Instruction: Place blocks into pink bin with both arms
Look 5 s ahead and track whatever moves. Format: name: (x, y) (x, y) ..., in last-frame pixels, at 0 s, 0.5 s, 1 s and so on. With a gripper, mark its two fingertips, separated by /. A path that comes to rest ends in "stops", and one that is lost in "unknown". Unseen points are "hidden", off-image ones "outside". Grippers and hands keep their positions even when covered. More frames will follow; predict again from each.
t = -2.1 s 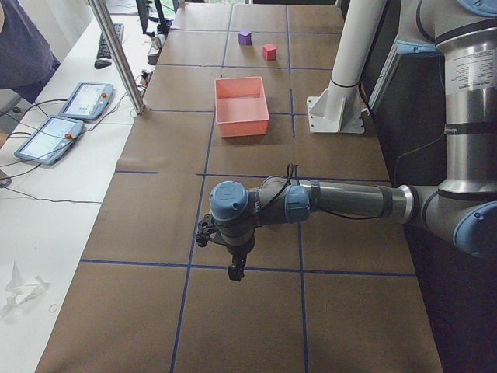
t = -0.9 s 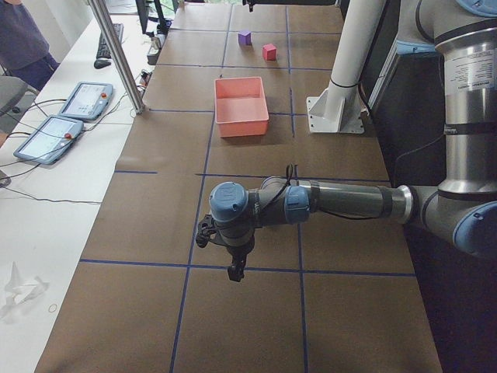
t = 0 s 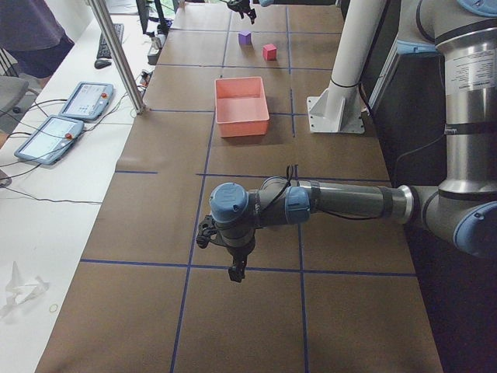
purple block: (245, 38) (245, 38) (244, 38) (243, 37) (242, 37) (239, 33) (240, 45) (244, 61) (248, 77) (253, 93) (253, 93)
robot's left gripper: (242, 276)/(250, 248) (242, 276)/(250, 248) (242, 276)/(250, 248) (242, 276)/(250, 248) (242, 277)/(250, 249) (242, 277)/(250, 249) (241, 276)/(250, 248) (241, 276)/(250, 248) (241, 276)/(250, 248) (238, 272)/(248, 244) (213, 252)/(228, 228)
robot's right gripper: (254, 25)/(245, 20) (253, 31)/(243, 27) (250, 37)/(240, 32) (248, 38)/(239, 34) (248, 40)/(240, 36) (244, 37)/(238, 33) (240, 47)/(238, 43) (251, 73)/(251, 67) (256, 81)/(256, 73) (251, 76)/(251, 66) (241, 60)/(239, 51)

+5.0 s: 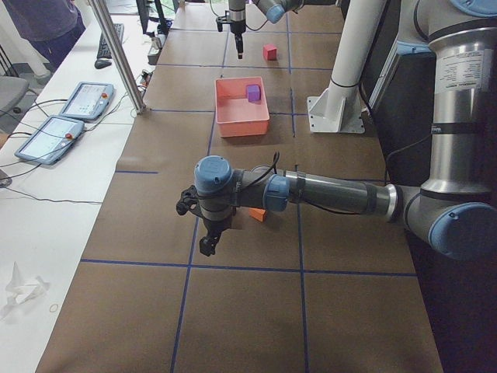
yellow block: hidden hidden (223, 209) (223, 209) (223, 209) (221, 191) (219, 155) (218, 122) (239, 117) (253, 114) (254, 115)
robot's left gripper: (212, 251)/(227, 228) (208, 230)/(219, 207) (215, 222)/(221, 200) (221, 218)/(223, 198) (225, 219)/(227, 201) (223, 211)/(225, 198) (212, 174)/(214, 163) (221, 129)/(221, 119) (246, 105)/(245, 96) (251, 105)/(249, 91) (251, 105)/(249, 91)
robot's right gripper: (241, 59)/(239, 50) (235, 36)/(230, 28) (241, 9)/(234, 3) outside outside outside (253, 0)/outside (253, 1)/outside (254, 6)/(249, 1) (259, 21)/(255, 16) (271, 42)/(266, 35)

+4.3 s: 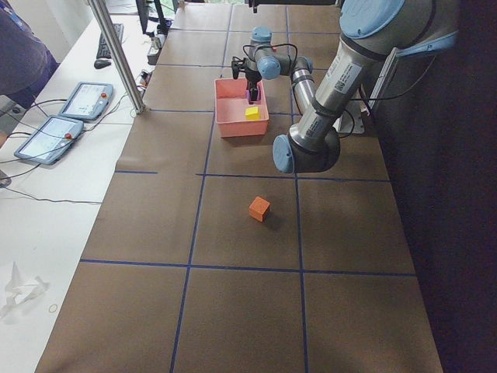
red block: hidden hidden hidden hidden hidden hidden hidden (241, 75) (238, 85) (235, 98) (232, 111)
robot's left gripper: (251, 104)/(249, 92) (251, 105)/(249, 91) (251, 104)/(249, 91) (251, 104)/(249, 91) (251, 105)/(250, 91) (250, 113)/(252, 99) (244, 132)/(251, 119) (244, 158)/(255, 145) (249, 184)/(262, 170) (252, 198)/(265, 185) (252, 209)/(264, 195)
robot's right gripper: (256, 15)/(252, 9) (268, 36)/(263, 30) (274, 48)/(269, 41) (274, 55)/(269, 48) (275, 58)/(271, 53) (270, 58)/(266, 54) (258, 64)/(256, 58) (248, 77)/(249, 71) (243, 91)/(245, 82) stops

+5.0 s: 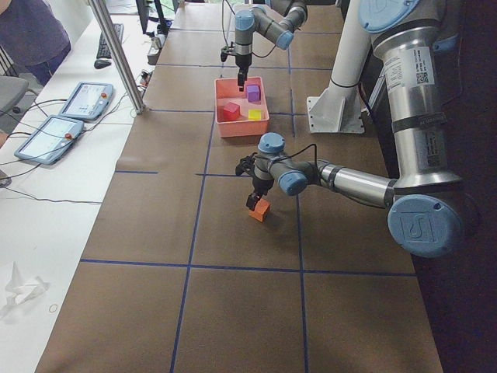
orange block: (259, 209) (260, 207) (261, 205) (250, 192) (240, 171) (240, 151) (239, 130) (239, 119) hidden hidden (239, 122)
robot's left gripper: (252, 209)/(264, 195) (253, 216)/(265, 202) (260, 214)/(268, 203) (249, 203)/(255, 193) (229, 168)/(233, 158) (231, 125)/(232, 116) (239, 109)/(239, 100) (233, 120)/(236, 106) (215, 146)/(224, 132) (201, 195)/(214, 176) (212, 254)/(221, 228)
robot's right gripper: (243, 92)/(246, 82) (243, 92)/(246, 82) (243, 92)/(246, 82) (243, 88)/(246, 79) (241, 77)/(242, 68) (236, 63)/(235, 55) (238, 53)/(234, 45) (239, 47)/(235, 39) (246, 27)/(240, 20) (257, 5)/outside outside

